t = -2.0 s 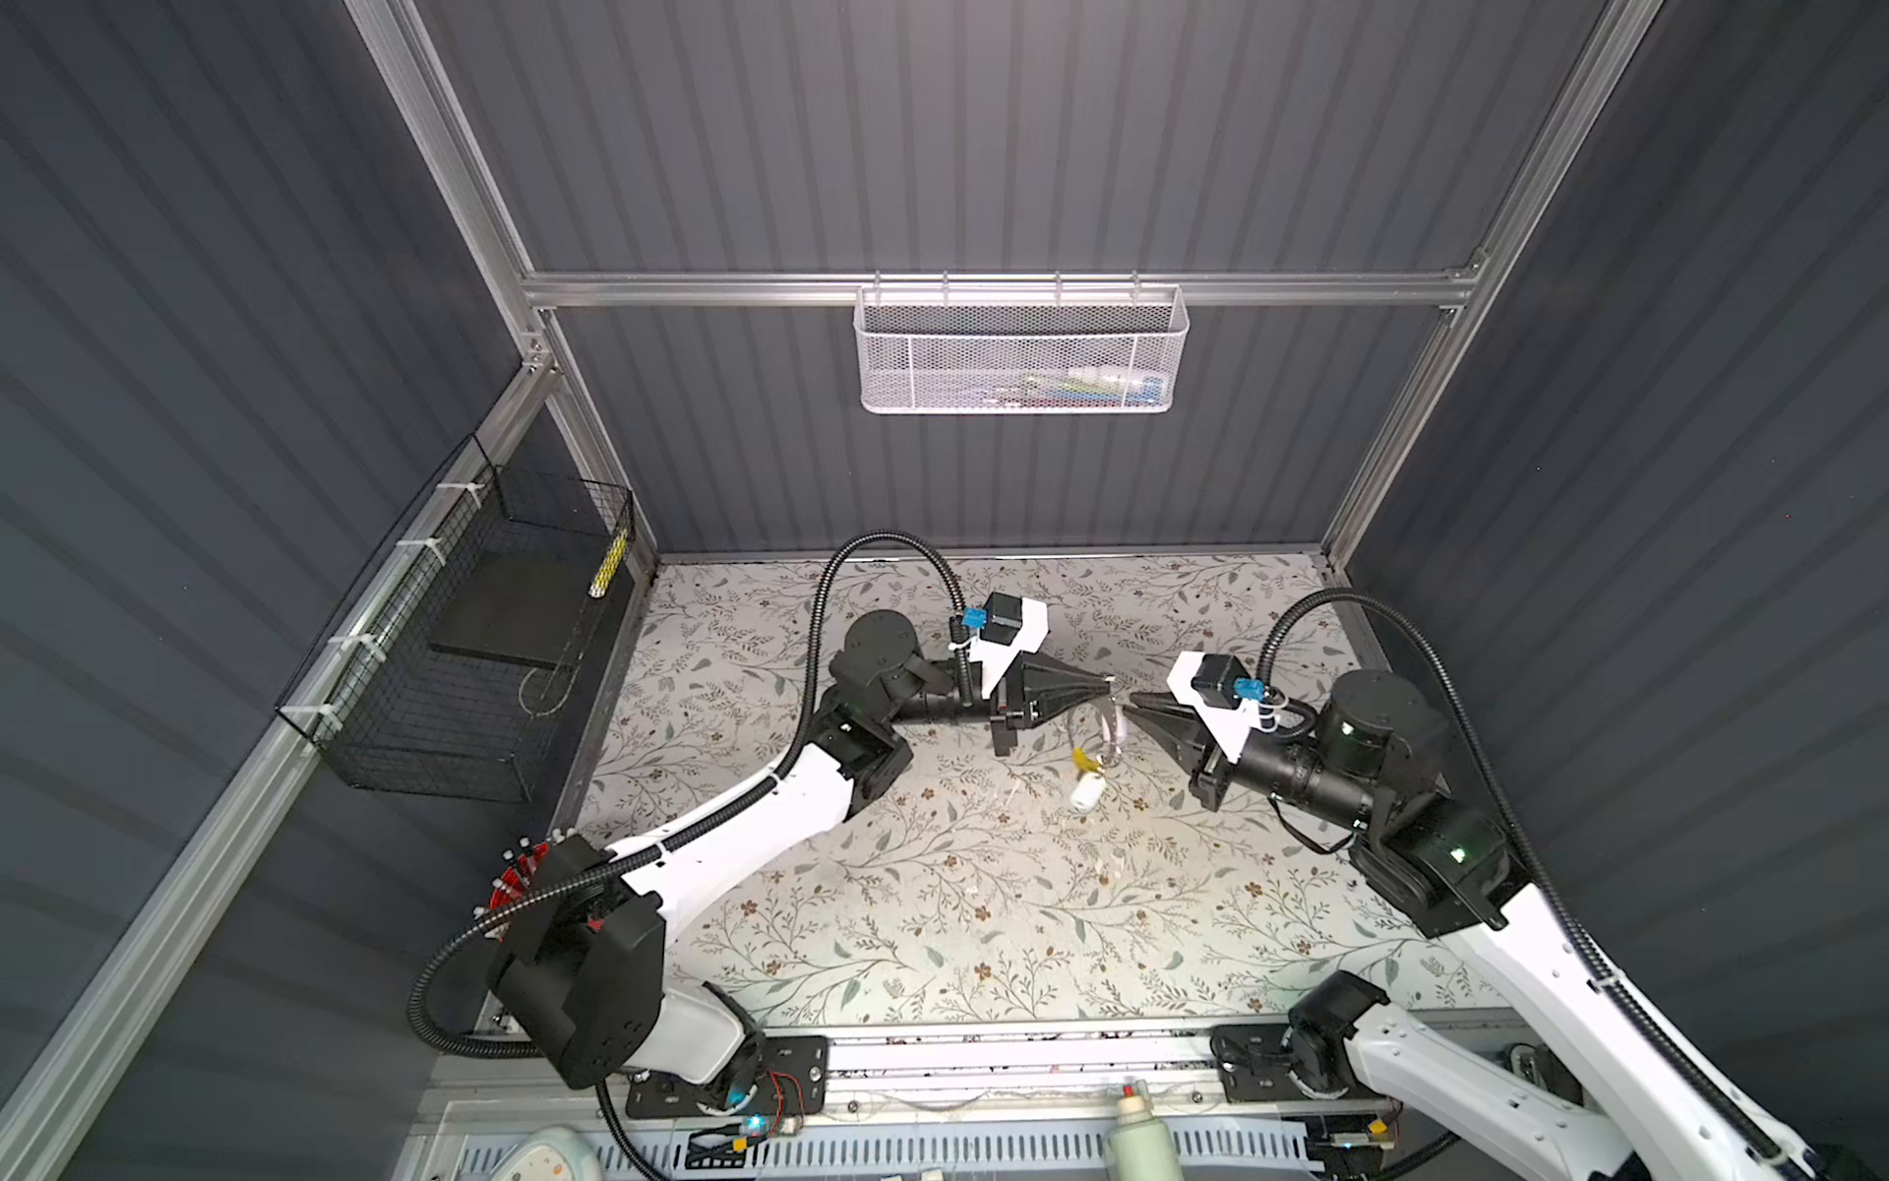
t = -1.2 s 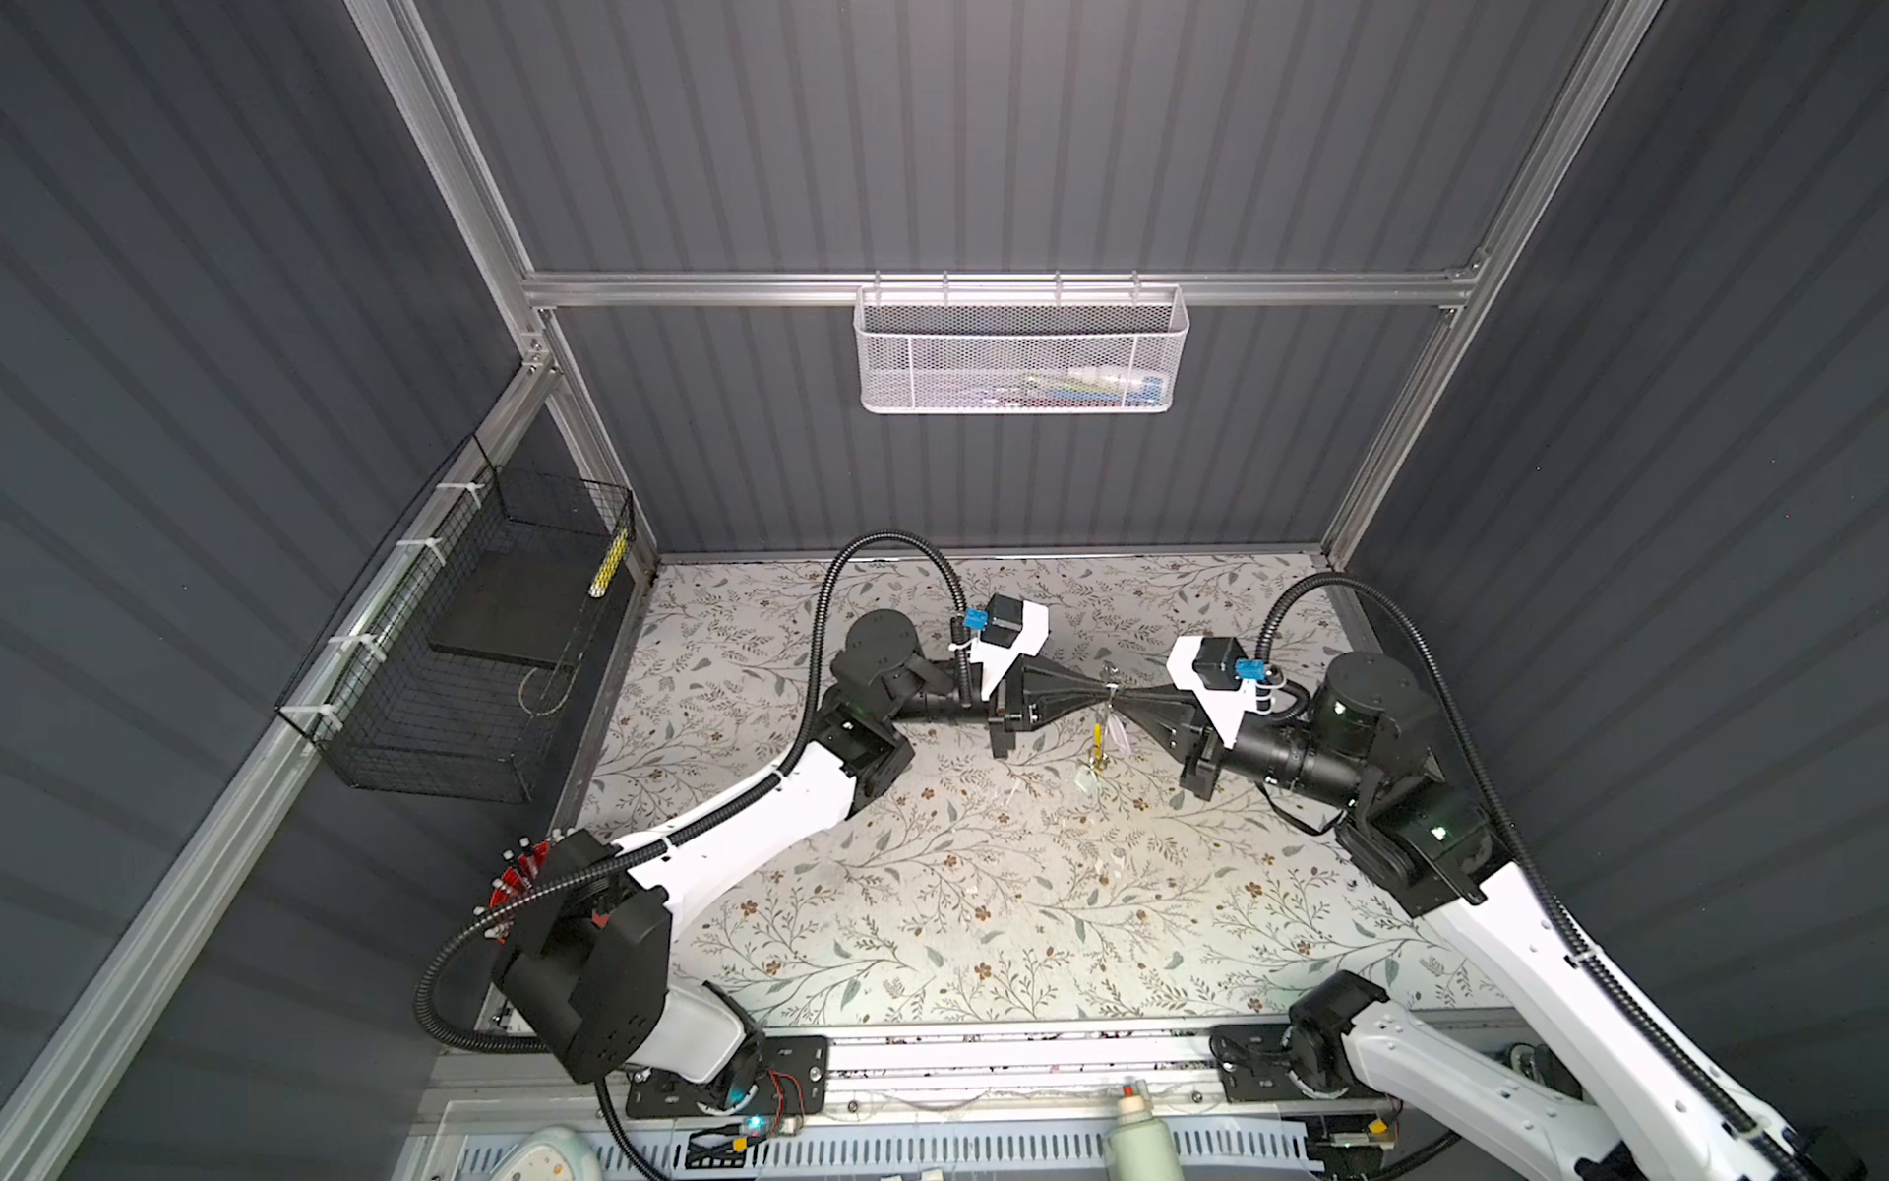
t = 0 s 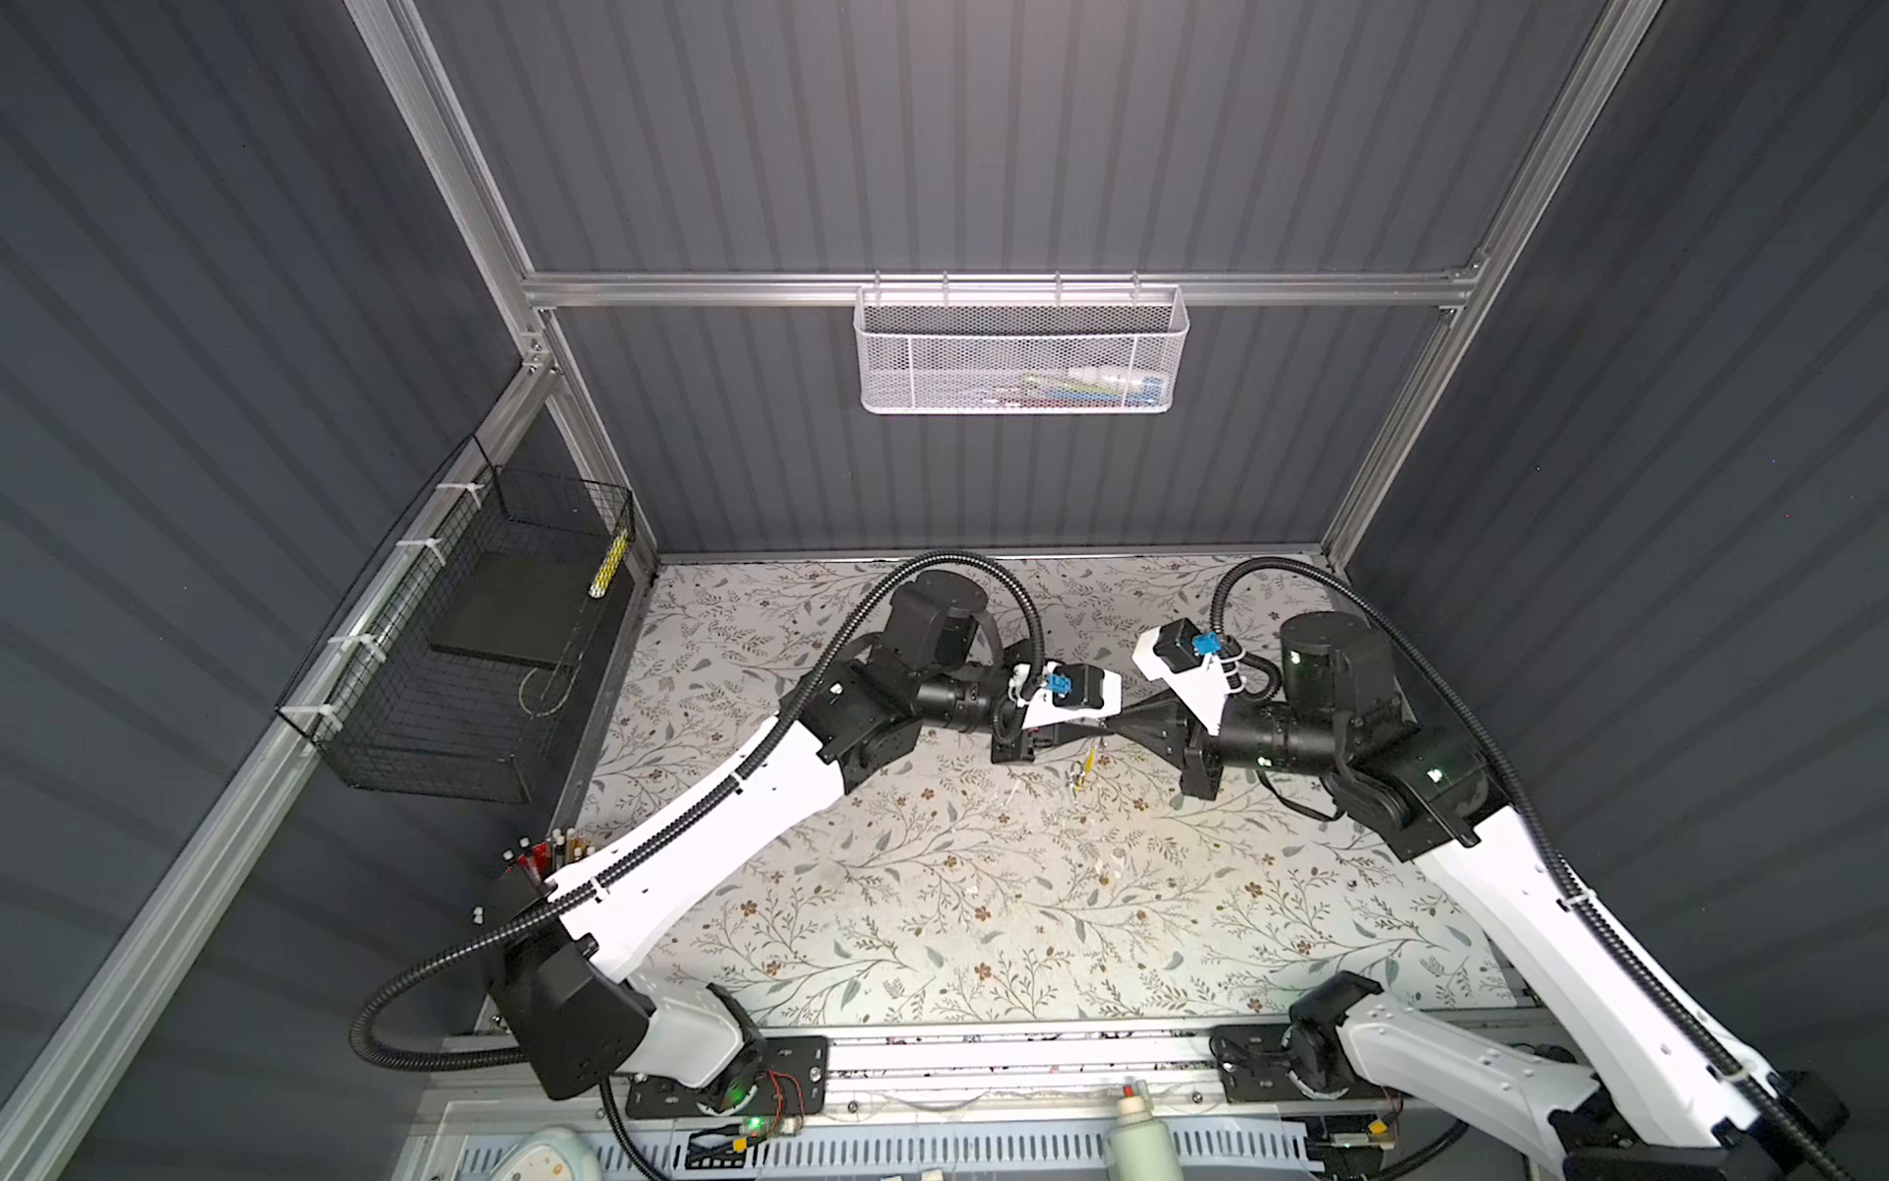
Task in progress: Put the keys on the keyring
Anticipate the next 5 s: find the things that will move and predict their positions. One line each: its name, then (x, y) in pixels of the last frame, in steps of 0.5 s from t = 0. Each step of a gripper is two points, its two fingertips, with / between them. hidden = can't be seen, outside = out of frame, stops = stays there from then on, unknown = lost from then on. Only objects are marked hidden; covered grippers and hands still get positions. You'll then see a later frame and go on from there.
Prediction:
metal keyring: (1095, 747) (1089, 753) (1083, 759) (1087, 748) (1097, 731) (1096, 718) (1100, 710) (1115, 710) stops
key with white tag: (1074, 782) (1065, 799) (1057, 815) (1072, 804) (1088, 787) (1080, 774) (1087, 751) (1107, 760) (1099, 770) (1091, 780) (1092, 784)
robot's left gripper: (1107, 697)/(1107, 726) (1097, 705)/(1096, 731) (1104, 723)/(1103, 734) (1114, 730)/(1113, 731) (1112, 695)/(1112, 696) (1118, 675)/(1118, 675) (1120, 667)/(1120, 668) (1124, 678)/(1124, 679) stops
robot's right gripper: (1109, 721)/(1109, 721) (1108, 736)/(1108, 736) (1106, 741)/(1106, 741) (1121, 740)/(1127, 725) (1128, 720)/(1135, 706) (1112, 708)/(1116, 700) (1125, 709)/(1133, 692) (1124, 699)/(1133, 682) (1125, 692)/(1125, 692) stops

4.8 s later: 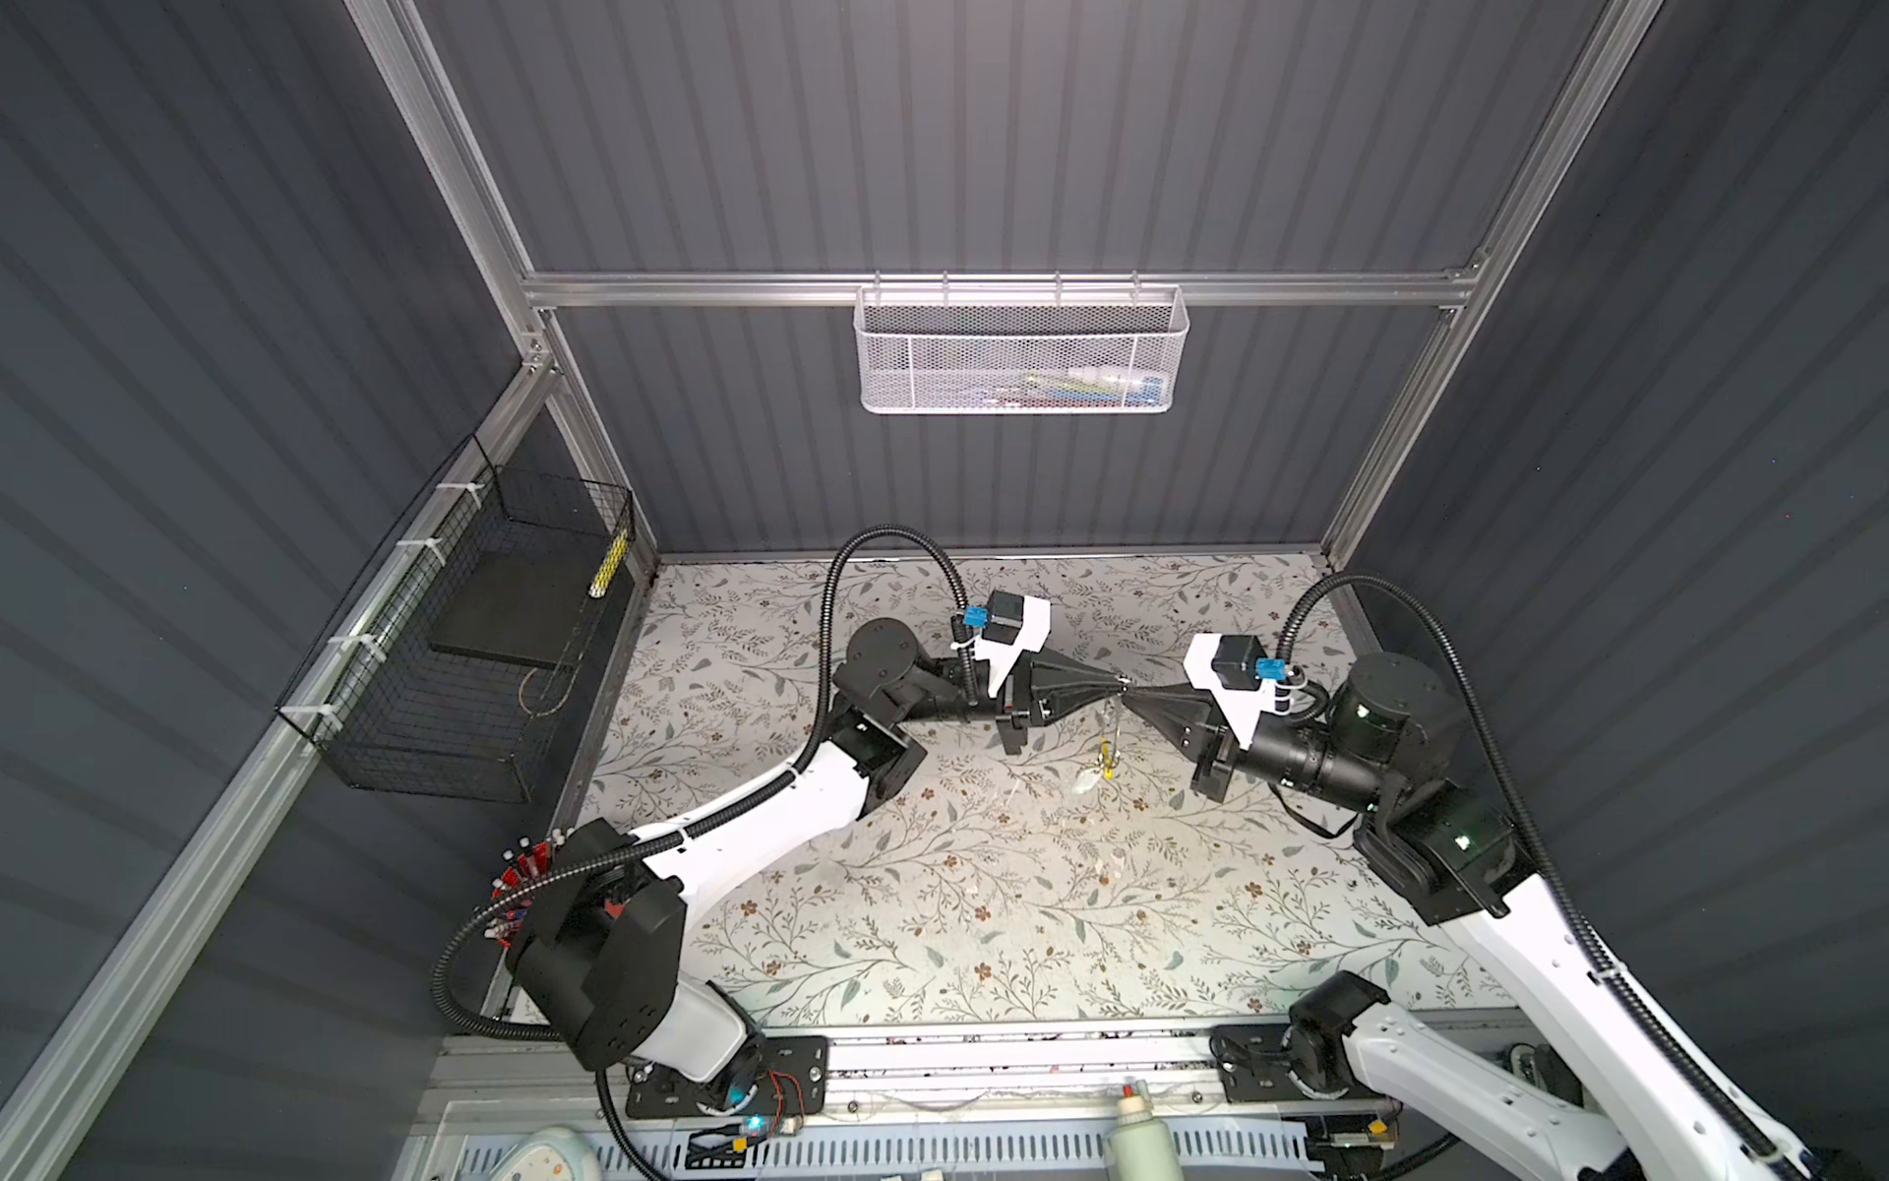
metal keyring: (1113, 717) (1113, 729) (1110, 741) (1087, 754) (1091, 766) (1097, 771) (1103, 771) (1110, 751) (1114, 712) (1114, 691) (1108, 686)
key with yellow tag: (1107, 759) (1110, 768) (1101, 779) (1084, 790) (1080, 803) (1080, 801) (1090, 797) (1105, 779) (1108, 750) (1112, 731) (1108, 724)
key with white tag: (1089, 779) (1095, 791) (1077, 797) (1058, 799) (1052, 799) (1059, 796) (1072, 795) (1089, 792) (1089, 763) (1088, 742) (1087, 731)
robot's left gripper: (1123, 685)/(1123, 686) (1124, 682)/(1125, 700) (1102, 690)/(1102, 713) (1105, 705)/(1102, 730) (1114, 715)/(1110, 737) (1110, 727)/(1107, 743) (1109, 738)/(1109, 741) (1109, 711)/(1109, 712) (1124, 682)/(1124, 683) (1122, 652)/(1122, 653) (1119, 650)/(1119, 651)
robot's right gripper: (1124, 695)/(1125, 694) (1118, 706)/(1118, 706) (1115, 721)/(1115, 721) (1108, 732)/(1108, 732) (1110, 747)/(1110, 747) (1112, 753)/(1112, 753) (1114, 751)/(1115, 747) (1155, 744)/(1168, 719) (1135, 712)/(1150, 691) (1126, 696)/(1142, 677) (1118, 669)/(1135, 651)

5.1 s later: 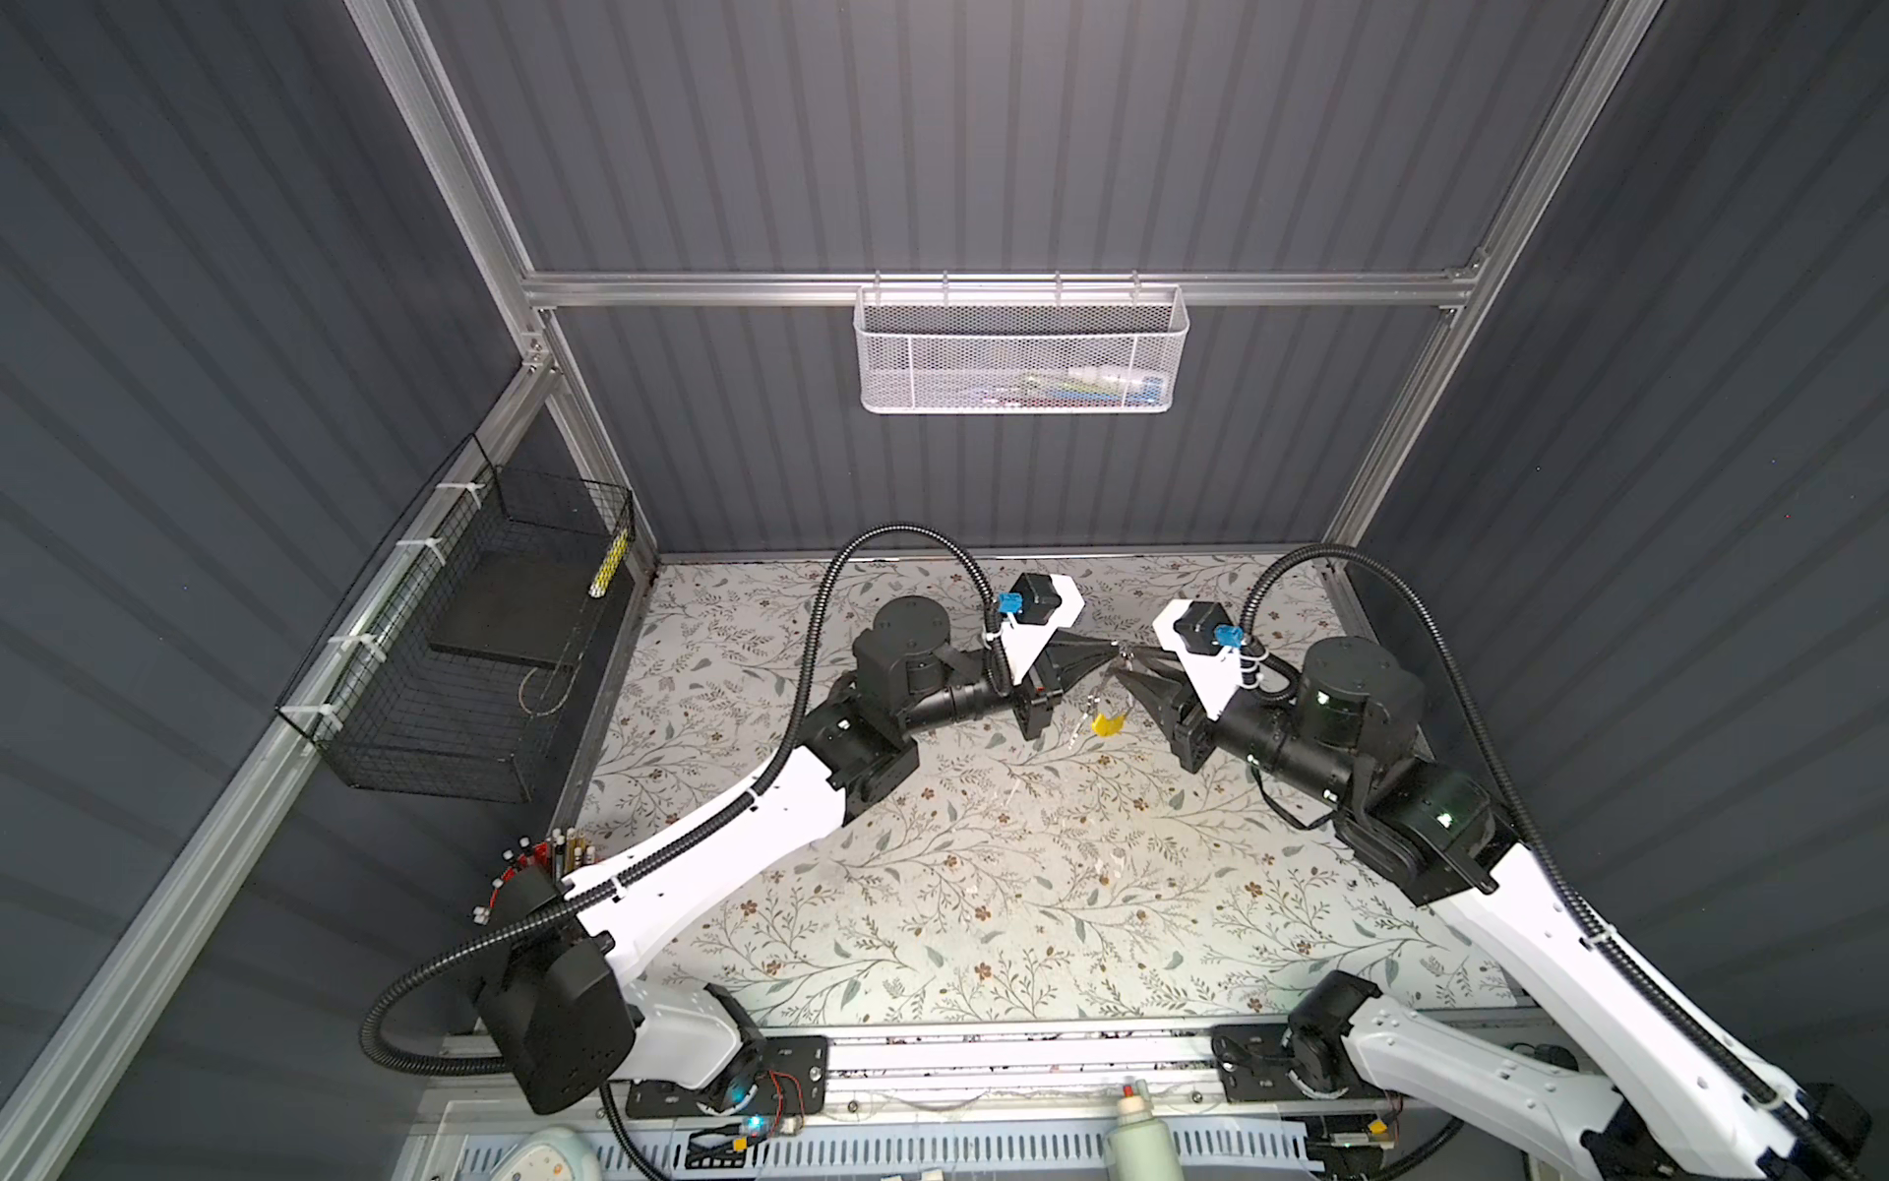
metal keyring: (1107, 685) (1113, 688) (1122, 703) (1098, 706) stops
key with yellow tag: (1107, 723) (1107, 729) (1113, 741) (1066, 738) (1066, 741) (1080, 759) (1081, 760) (1098, 771) (1104, 775) (1106, 771) (1090, 759)
key with white tag: (1086, 729) (1095, 735) (1110, 750) (1071, 741) (1077, 747) (1092, 759) stops
robot's right gripper: (1118, 670)/(1133, 653) (1133, 669)/(1137, 665) (1144, 676)/(1145, 674) (1120, 696)/(1121, 694) (1107, 702)/(1108, 701) (1132, 698)/(1133, 696) (1142, 695)/(1143, 693) (1144, 693)/(1145, 691) (1143, 694)/(1144, 692) (1135, 694)/(1136, 693) (1119, 695)/(1119, 693)

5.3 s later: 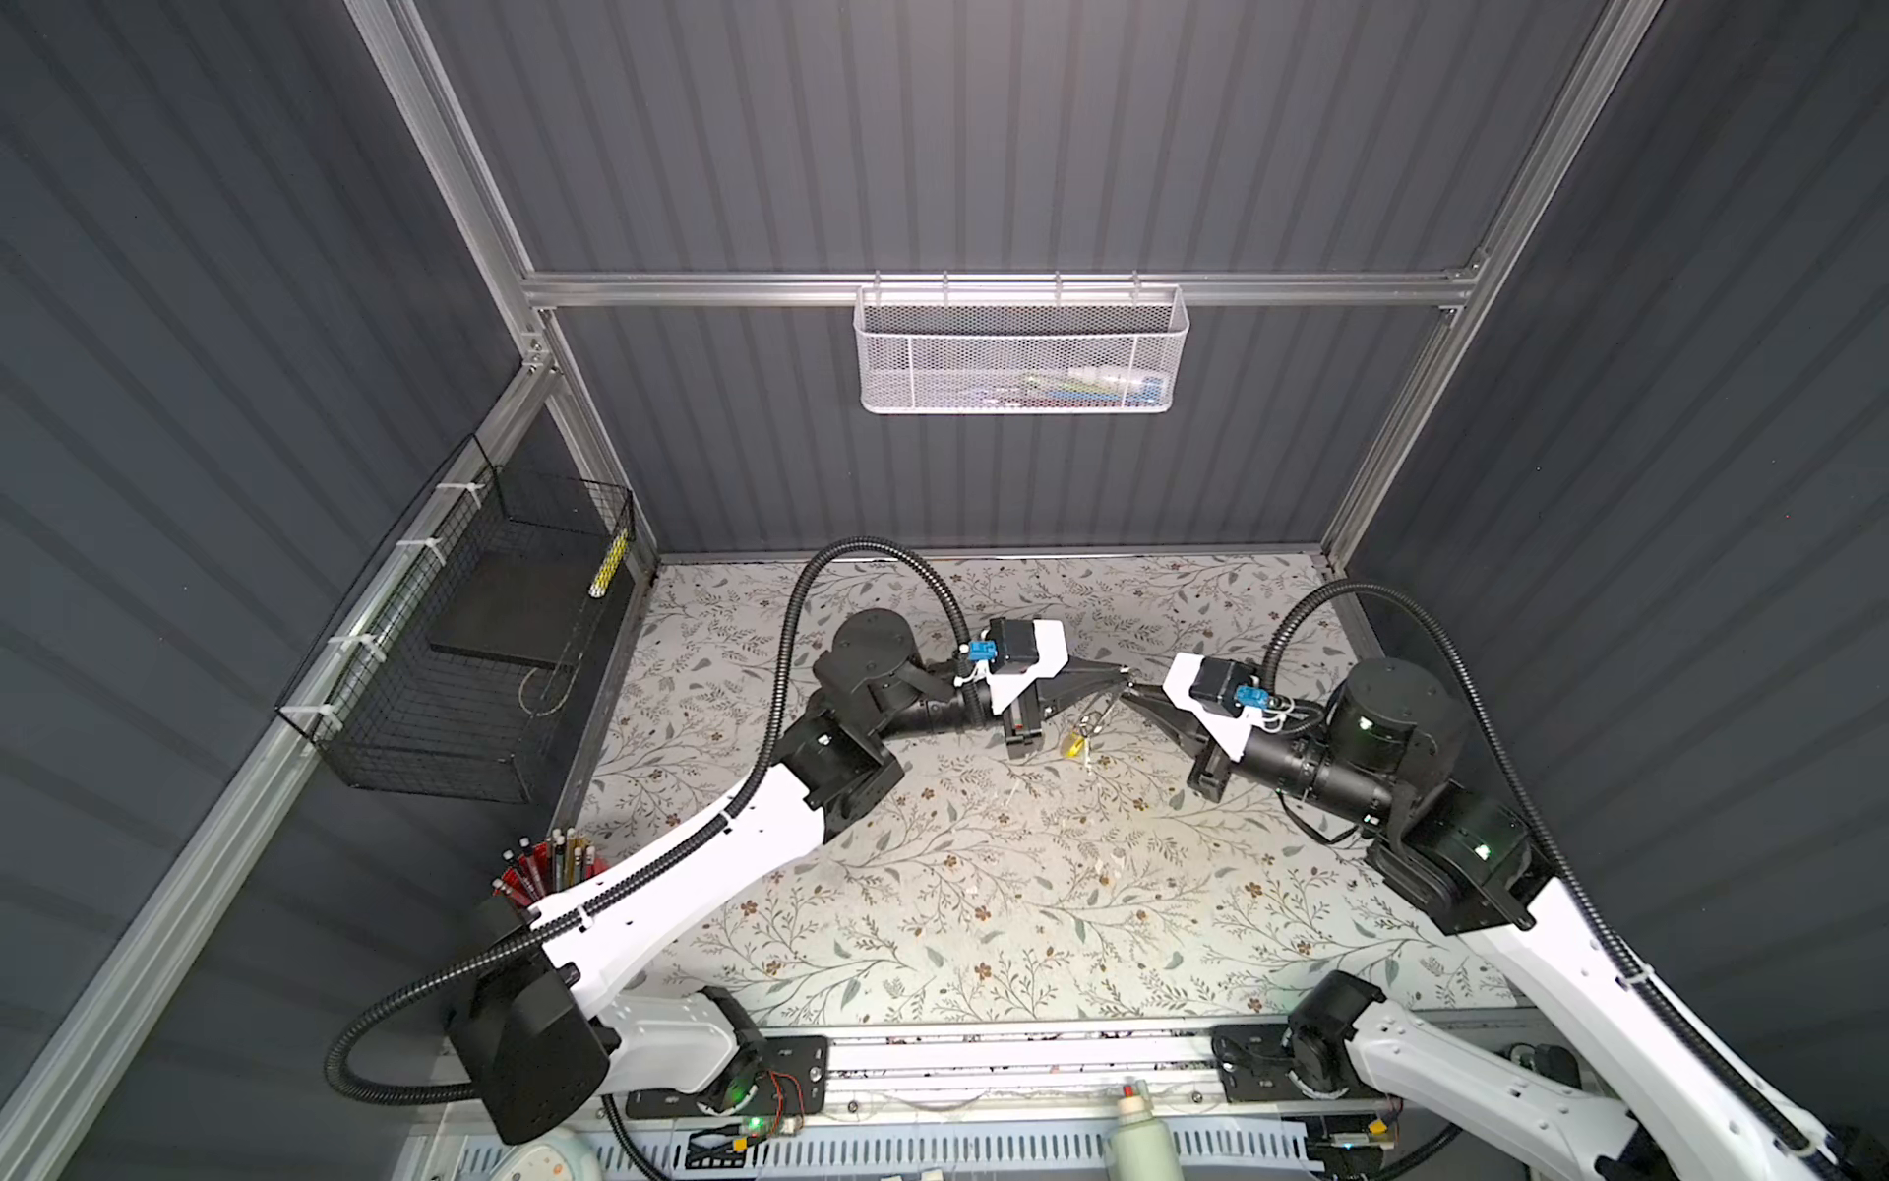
key with yellow tag: (1074, 747) (1086, 762) (1086, 771) (1107, 782) (1110, 788) (1107, 785) (1107, 784) stops
key with white tag: (1080, 753) (1098, 759) (1092, 765) (1104, 779) stops

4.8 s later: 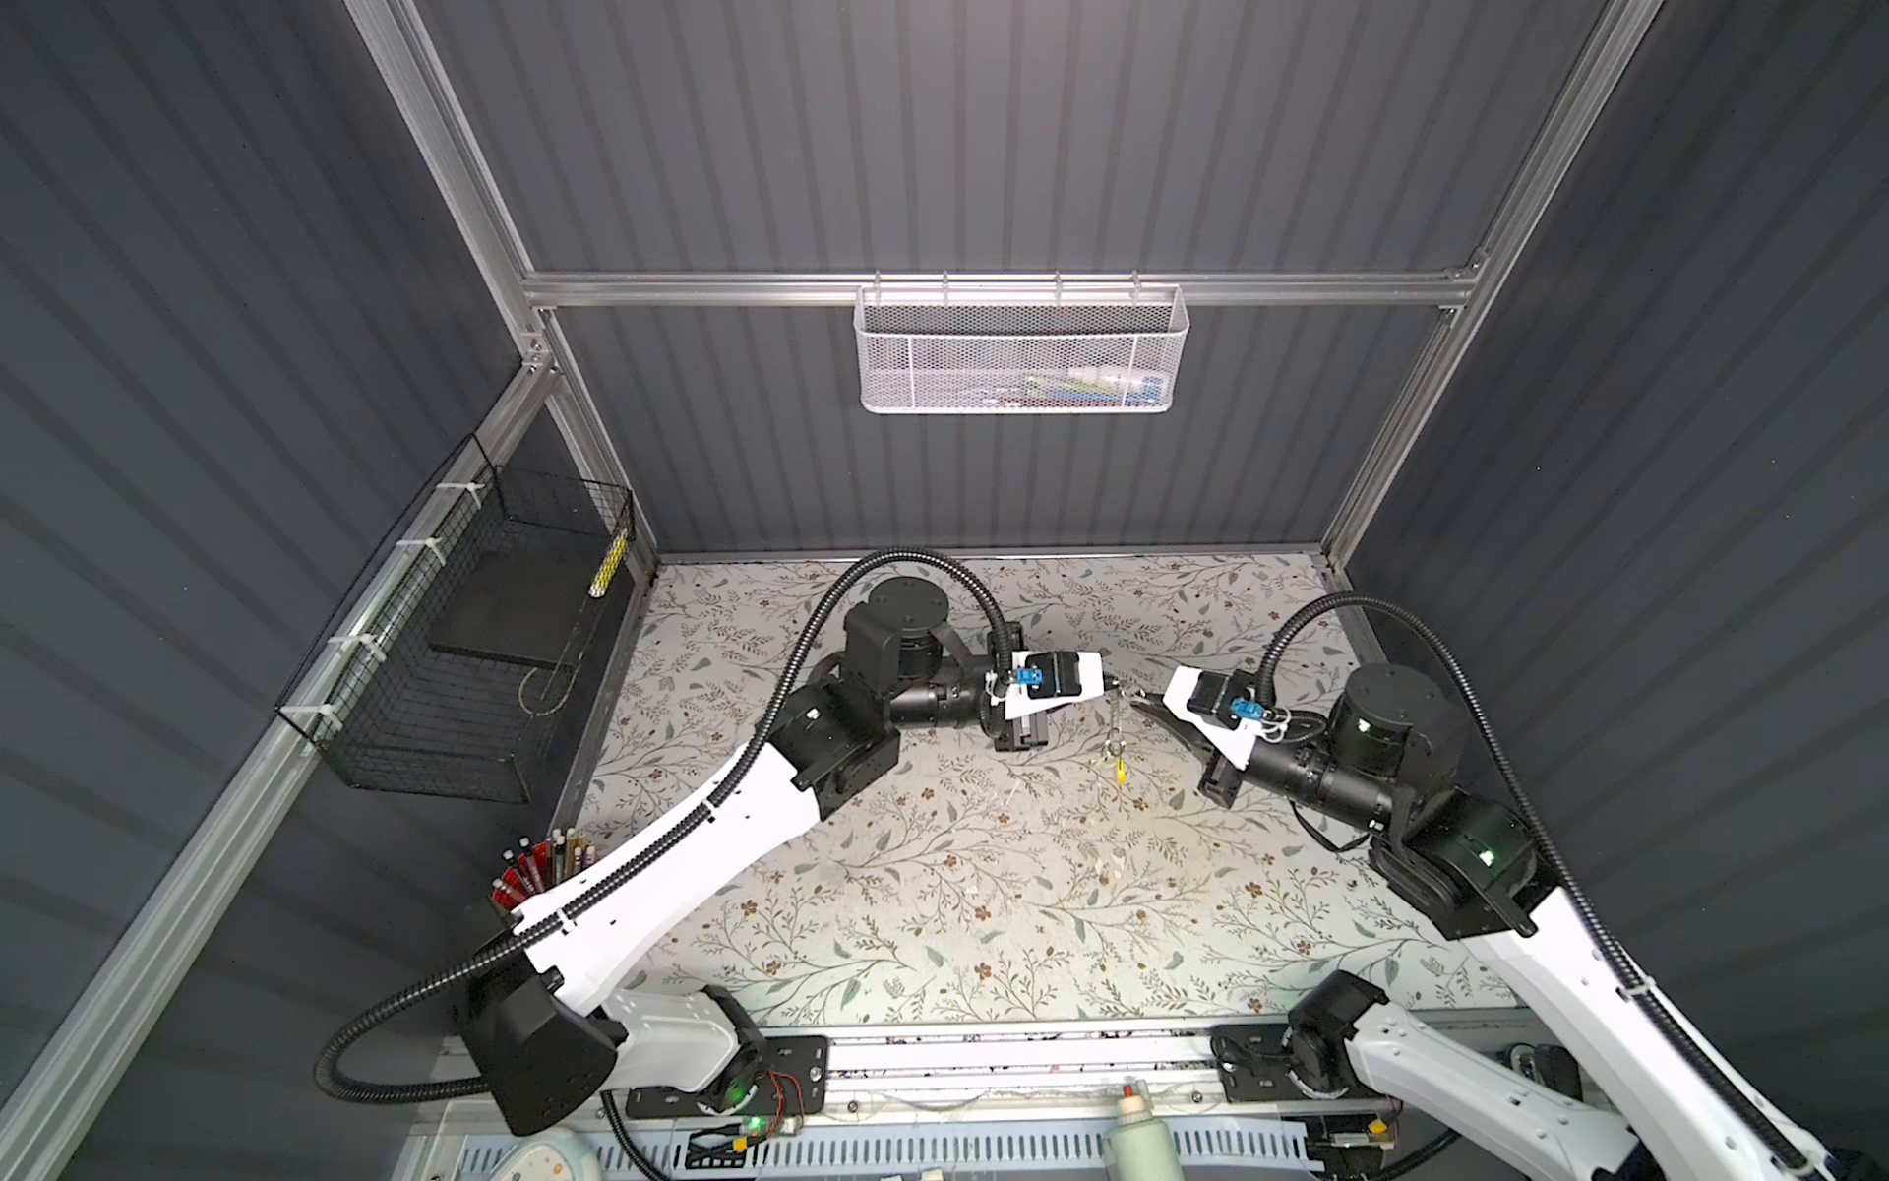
metal keyring: (1116, 723) (1116, 723) (1111, 732) (1106, 747) (1102, 753) (1098, 757) (1109, 760) (1108, 750) (1105, 740) stops
key with yellow tag: (1122, 774) (1112, 775) (1103, 784) (1099, 796) (1092, 800) (1082, 800) (1101, 807) (1103, 797) (1105, 787) (1110, 781) (1122, 778)
key with white tag: (1113, 771) (1107, 774) (1100, 784) (1096, 798) (1085, 805) (1063, 801) (1089, 805) (1089, 798) (1094, 790) stops
robot's left gripper: (1110, 677)/(1110, 678) (1104, 670)/(1105, 670) (1108, 703)/(1108, 703) (1106, 714)/(1106, 715) (1106, 720)/(1106, 721) (1104, 724)/(1104, 725) (1102, 725)/(1102, 726) (1101, 714)/(1100, 714) (1103, 700)/(1103, 701) stops
robot's right gripper: (1136, 700)/(1137, 698) (1145, 710)/(1159, 685) (1148, 702)/(1155, 685) (1122, 732)/(1125, 714) (1123, 731)/(1124, 723) (1121, 730)/(1121, 730) (1132, 726)/(1132, 726) (1129, 744)/(1136, 711) (1106, 742)/(1115, 708) (1103, 724)/(1108, 712) (1128, 711)/(1129, 710)

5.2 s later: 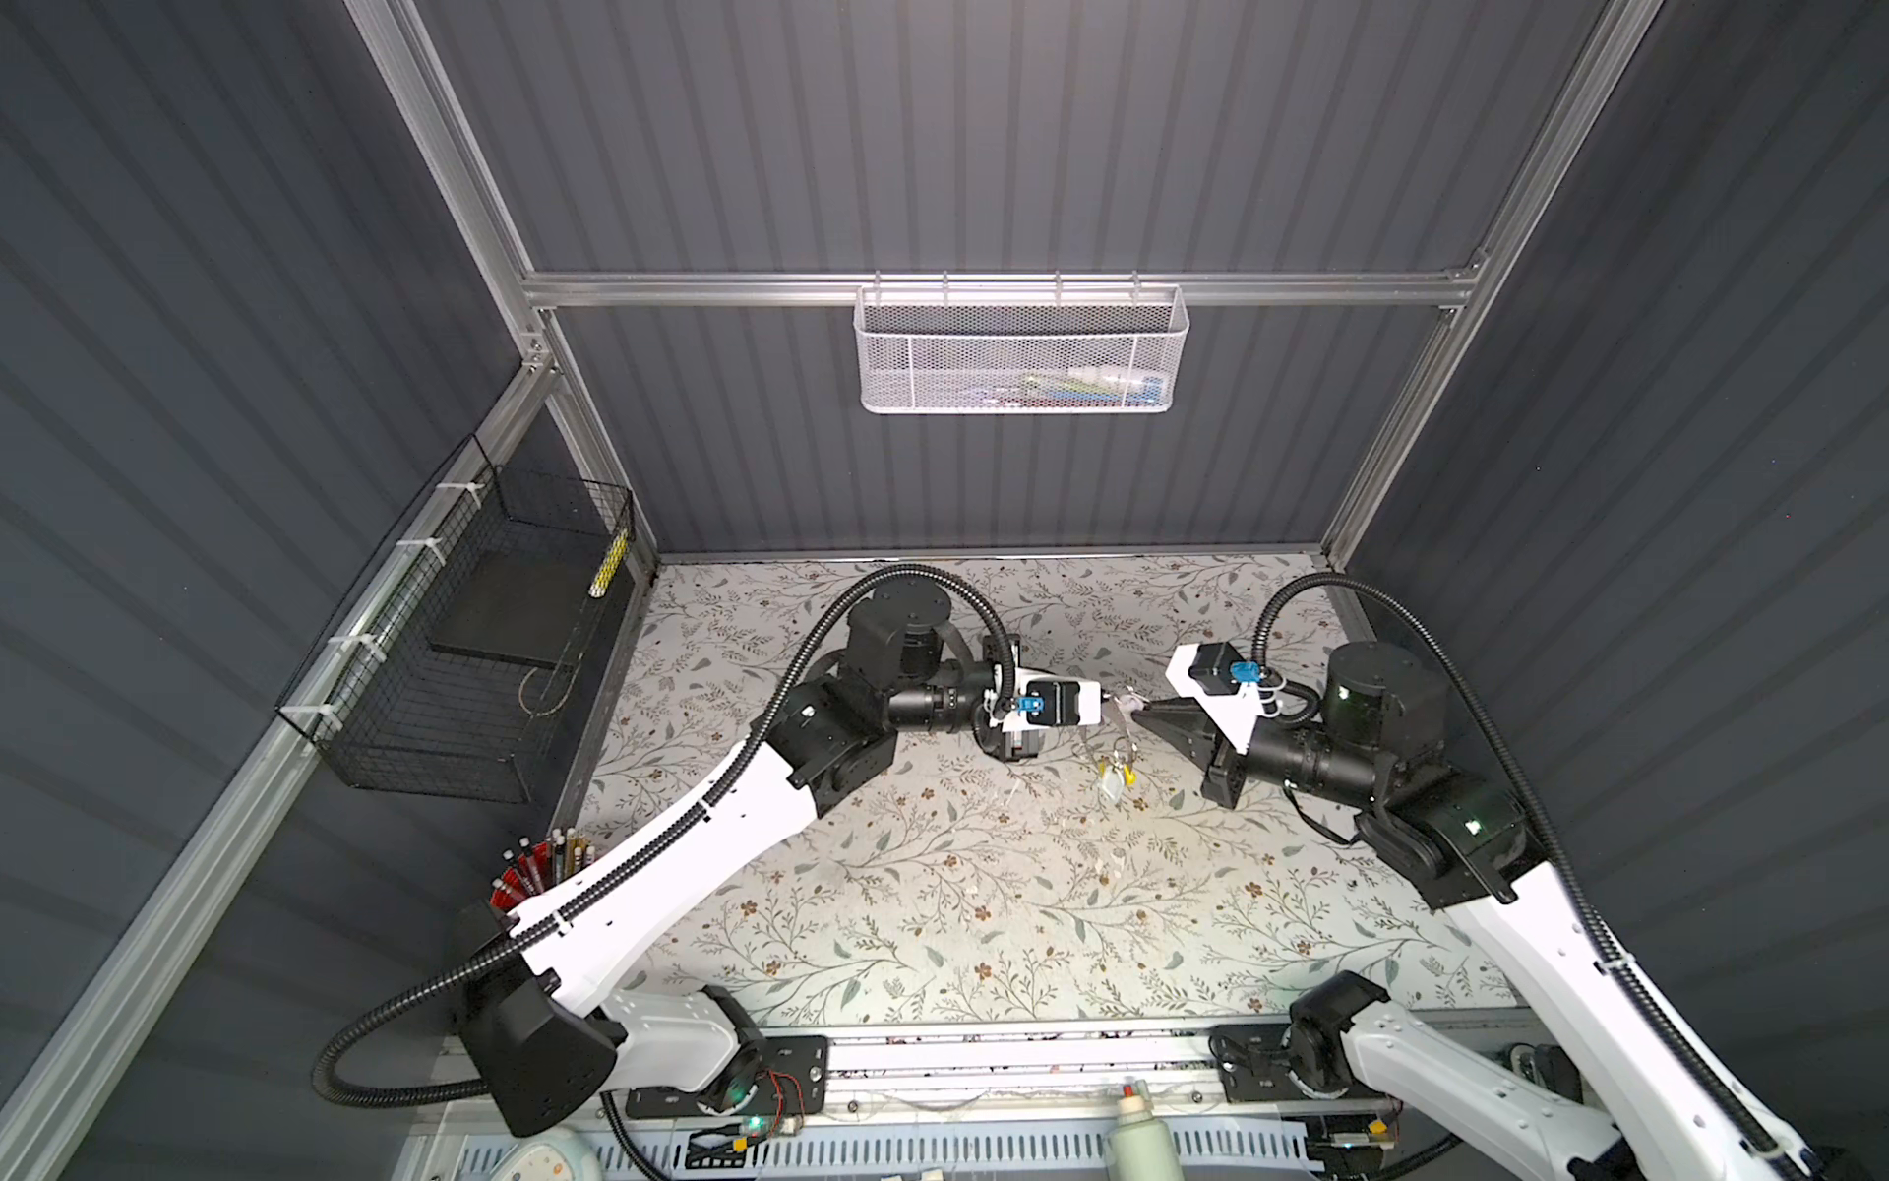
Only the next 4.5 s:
metal keyring: (1110, 732) (1112, 727) (1114, 727) (1115, 735) (1118, 717) (1118, 695) (1116, 691) (1112, 697) stops
key with yellow tag: (1128, 777) (1129, 769) (1129, 770) (1129, 783) (1135, 768) (1101, 733) (1084, 723) (1087, 730) stops
key with white tag: (1110, 782) (1110, 777) (1112, 776) (1116, 785) (1117, 768) (1084, 740) (1064, 738) stops
robot's left gripper: (1101, 690)/(1101, 691) (1103, 684)/(1103, 685) (1102, 682)/(1102, 682) (1101, 695)/(1101, 696) (1105, 676)/(1105, 677) (1117, 651)/(1117, 652) (1125, 662)/(1125, 663) (1125, 669)/(1125, 670) stops
robot's right gripper: (1137, 711)/(1138, 709) (1142, 706)/(1142, 704) (1143, 715)/(1144, 714) (1143, 721)/(1143, 719) (1139, 710)/(1139, 709) (1180, 702)/(1197, 676) (1146, 675)/(1152, 660) (1135, 677)/(1138, 666) (1131, 676)/(1133, 669) (1132, 685)/(1132, 685)

